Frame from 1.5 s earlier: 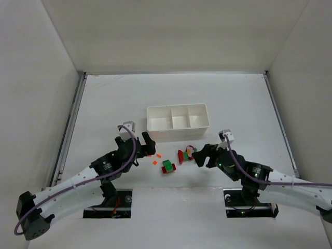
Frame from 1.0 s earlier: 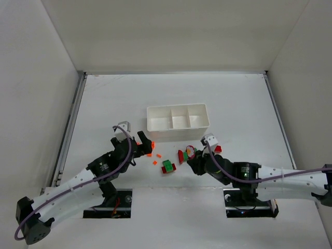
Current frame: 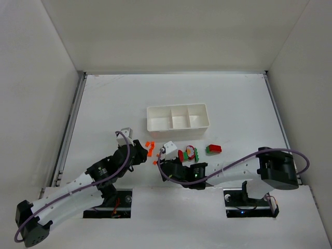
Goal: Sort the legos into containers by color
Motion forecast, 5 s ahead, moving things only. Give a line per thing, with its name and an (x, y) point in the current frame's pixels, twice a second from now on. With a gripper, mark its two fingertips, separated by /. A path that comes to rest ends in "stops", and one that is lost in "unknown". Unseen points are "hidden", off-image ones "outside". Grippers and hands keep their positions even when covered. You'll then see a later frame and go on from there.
green sloped brick: hidden hidden hidden hidden hidden (176, 154) (191, 135) (188, 130) (183, 129) stops
long red brick: hidden hidden hidden hidden hidden (172, 158) (186, 138) (184, 133) (180, 132) stops
flat green plate: hidden hidden hidden hidden hidden (172, 154) (182, 136) (179, 131) (175, 130) stops
robot's left gripper: (140, 151)/(146, 151) (140, 152)/(147, 151) (140, 152)/(147, 151) (140, 151)/(147, 151) (140, 152)/(147, 151) (142, 151)/(153, 150) (161, 141)/(168, 138) (170, 134)/(174, 130) (168, 128)/(172, 124) (171, 126)/(174, 122) (173, 125)/(175, 123)
robot's right gripper: (160, 169)/(169, 163) (163, 165)/(172, 161) (166, 165)/(173, 162) (168, 165)/(179, 161) (169, 166)/(176, 163) (173, 159)/(179, 158) (193, 136)/(195, 137) (188, 133)/(189, 135) (184, 131)/(185, 133) stops

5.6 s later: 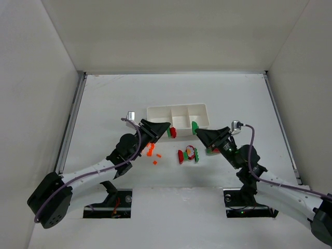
green sloped brick: (195, 128) (184, 127) (168, 117) (165, 126) stops
long red brick: (173, 132) (164, 136) (154, 144) (157, 144) (161, 141) (164, 139) (164, 137) (171, 132) (181, 123) (182, 126) (182, 126)
flat green plate: (169, 131) (160, 135) (149, 144) (152, 143) (158, 141) (160, 139) (160, 137) (159, 137) (159, 134) (159, 128) (159, 120)
robot's left gripper: (167, 125)/(169, 123) (155, 126)/(157, 124) (147, 137)/(149, 135) (149, 137)/(152, 134) (158, 134)/(160, 132) (158, 133)/(161, 130) (157, 131)/(160, 129) (156, 130)/(158, 128) (156, 131)/(159, 129) (155, 120)/(158, 118) (153, 113)/(159, 110)
robot's right gripper: (196, 129)/(195, 131) (186, 126)/(189, 127) (168, 118)/(173, 119) (168, 119)/(178, 120) (160, 139)/(168, 137) (161, 140)/(166, 139) (163, 137)/(167, 137) (170, 131)/(173, 131) (178, 118)/(184, 119) (184, 124)/(190, 124) (191, 134)/(201, 134)

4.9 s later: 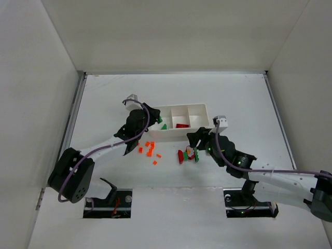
small green brick: (208, 150) hidden hidden (208, 150) (206, 150) (199, 149) (199, 149) (199, 147) (198, 142) (191, 132) (179, 128)
chunky red brick: hidden hidden hidden (215, 149) (214, 149) (206, 149) (205, 149) (205, 148) (205, 144) (198, 134) (186, 131)
robot's left gripper: (154, 113)/(159, 110) (152, 113)/(161, 109) (167, 129)/(172, 128) (166, 136)/(172, 136) (165, 133)/(170, 133) (159, 132)/(165, 132) (160, 133)/(165, 133) (161, 134)/(166, 134) (160, 135)/(167, 135) (167, 135)/(174, 134) (170, 131)/(176, 128)
robot's right gripper: (188, 133)/(197, 133) (201, 140)/(208, 141) (208, 144)/(223, 147) (209, 142)/(225, 147) (208, 141)/(222, 147) (198, 146)/(211, 151) (198, 143)/(211, 149) (199, 144)/(211, 150) (201, 139)/(210, 144) (194, 129)/(200, 134) (183, 125)/(187, 131)

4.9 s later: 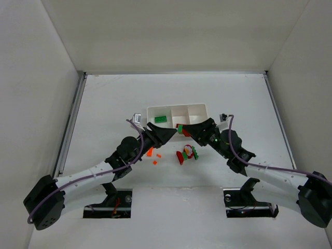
small green brick: (180, 129) (175, 126) (174, 125) (163, 118) (157, 118) (156, 120) (158, 118) hidden hidden hidden (158, 125)
chunky red brick: (187, 131) (183, 129) (181, 128) (184, 128) (180, 114) (181, 117) (179, 121) (178, 118) stops
robot's left gripper: (170, 131)/(175, 129) (172, 127)/(176, 124) (173, 125)/(175, 122) (163, 119)/(165, 117) (155, 119)/(157, 117) (154, 121)/(156, 118) (156, 118)/(160, 116) (154, 116)/(160, 114) (154, 118)/(162, 115) (160, 132)/(169, 130) (155, 146)/(164, 145)
robot's right gripper: (184, 126)/(188, 131) (179, 123)/(181, 129) (177, 123)/(178, 129) (181, 122)/(181, 128) (177, 111)/(184, 116) (178, 116)/(188, 119) (181, 112)/(189, 114) (187, 143)/(197, 143) (192, 153)/(202, 153) (190, 157)/(199, 155) (193, 158)/(196, 157)

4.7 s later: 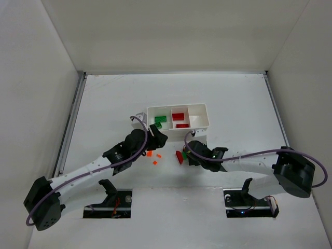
long studded green plate: hidden hidden hidden hidden (182, 144) (182, 143) (183, 139) (178, 126) (166, 118) hidden (168, 123)
red flower-print brick: (188, 151) (187, 147) (186, 144) (181, 144) (176, 144) (174, 144) (169, 141) (155, 136) (145, 132) (151, 133) (161, 132)
small square green brick: (184, 156) (183, 151) (181, 149) hidden hidden hidden (165, 148) (151, 144) (142, 140) (148, 140) (156, 138)
curved red brick: (179, 157) (178, 153) (176, 150) (173, 151) (169, 153) (166, 154) (160, 153) (147, 149) (139, 144) (144, 144) (152, 142)
robot's left gripper: (157, 138)/(166, 136) (154, 147)/(165, 146) (161, 149)/(172, 145) (166, 148)/(177, 144) (170, 147)/(178, 144) (172, 144)/(176, 143) (166, 143)/(170, 141) (147, 134)/(150, 132) (141, 133)/(144, 131) (147, 134)/(150, 131) (160, 133)/(162, 130)
robot's right gripper: (190, 157)/(198, 156) (192, 156)/(195, 156) (192, 153)/(194, 152) (186, 150)/(189, 149) (182, 152)/(185, 152) (181, 153)/(184, 152) (185, 147)/(187, 146) (176, 131)/(178, 130) (166, 124)/(170, 123) (165, 131)/(173, 129) (175, 132)/(185, 131)

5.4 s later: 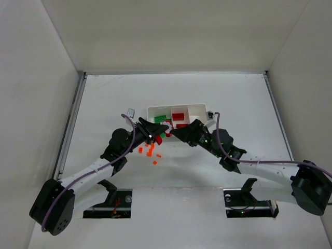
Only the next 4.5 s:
red flower-print brick: (167, 128) (170, 127) (171, 129) (173, 128) (181, 117) (184, 114) (180, 121) stops
small square green brick: (162, 135) (164, 134) (165, 136) (164, 138) (160, 139) (161, 139) (161, 139) (164, 140) (167, 142) (170, 143)
curved red brick: (158, 139) (160, 138) (161, 140) (160, 143) (156, 143) (157, 143) (157, 143) (159, 144) (163, 145) (165, 146)
robot's left gripper: (167, 129)/(167, 126) (169, 128)/(170, 125) (170, 129)/(170, 126) (170, 133)/(170, 130) (165, 134)/(166, 131) (164, 134)/(166, 131) (165, 133)/(166, 130) (169, 135)/(169, 132) (174, 138)/(175, 134) (176, 138)/(176, 134)
robot's right gripper: (171, 130)/(177, 133) (173, 127)/(175, 130) (174, 127)/(175, 129) (177, 128)/(178, 130) (186, 114)/(187, 116) (187, 111)/(190, 114) (186, 111)/(192, 115) (165, 149)/(176, 138) (161, 152)/(174, 140) (162, 151)/(174, 140)

